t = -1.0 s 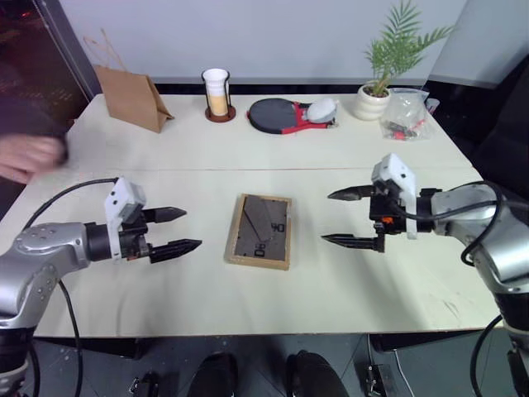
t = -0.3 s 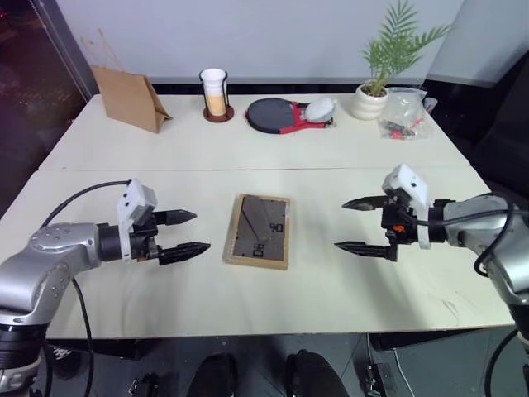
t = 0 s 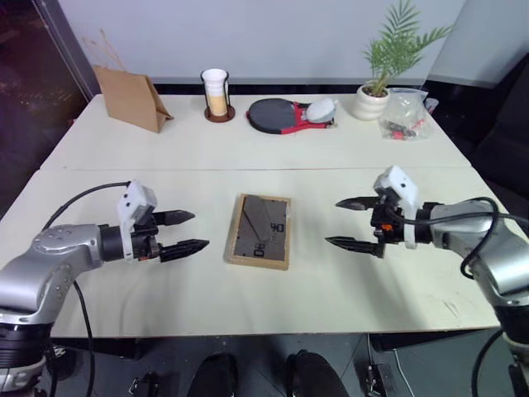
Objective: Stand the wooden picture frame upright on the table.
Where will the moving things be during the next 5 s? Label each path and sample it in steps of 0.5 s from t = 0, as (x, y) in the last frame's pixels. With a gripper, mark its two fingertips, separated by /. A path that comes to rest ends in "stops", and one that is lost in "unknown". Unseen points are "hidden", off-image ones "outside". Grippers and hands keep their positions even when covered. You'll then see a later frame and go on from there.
wooden picture frame: (260, 231) (260, 231) (254, 236) (250, 241) (250, 241) (238, 243) (248, 238) (250, 212) (250, 212) (249, 211) (249, 202)
left gripper: (195, 215)/(210, 241) (222, 230)/(223, 232) (224, 249)/(224, 251) (206, 251)/(211, 259) (215, 251)/(218, 249) (225, 254)/(230, 248) (226, 246)/(230, 240) (223, 225)/(228, 218) (224, 227)/(228, 220) (223, 227)/(227, 220) (224, 218)/(228, 212)
right gripper: (335, 204)/(325, 238) (309, 223)/(309, 226) (283, 234)/(283, 237) (283, 240)/(283, 242) (287, 249)/(287, 251) (266, 259)/(266, 261) (272, 257)/(272, 261) (312, 185)/(307, 198) (285, 174)/(272, 199) (246, 189)/(232, 216) (250, 171)/(233, 205)

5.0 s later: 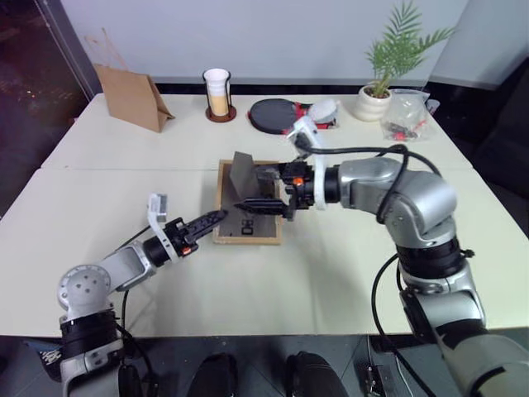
wooden picture frame: (249, 202) (250, 198) (254, 203) (250, 205) (240, 212) (234, 216) (248, 211) (257, 202) (256, 211) (241, 178) (250, 184)
left gripper: (224, 218)/(228, 212) (225, 214)/(230, 208) (228, 218)/(232, 212) (223, 220)/(227, 213) (214, 227)/(218, 221) (209, 233)/(212, 226) (221, 227)/(225, 221) (229, 218)/(234, 212) (168, 222)/(188, 233) (163, 194)/(184, 212) (170, 195)/(190, 213)
right gripper: (250, 171)/(233, 205) (281, 165)/(264, 200) (315, 165)/(318, 123) (293, 181)/(289, 149) (273, 194)/(267, 169) (265, 194)/(262, 185) (263, 199)/(258, 176) (264, 182)/(261, 172) (266, 191)/(263, 186) (244, 191)/(238, 199) (252, 196)/(248, 203)

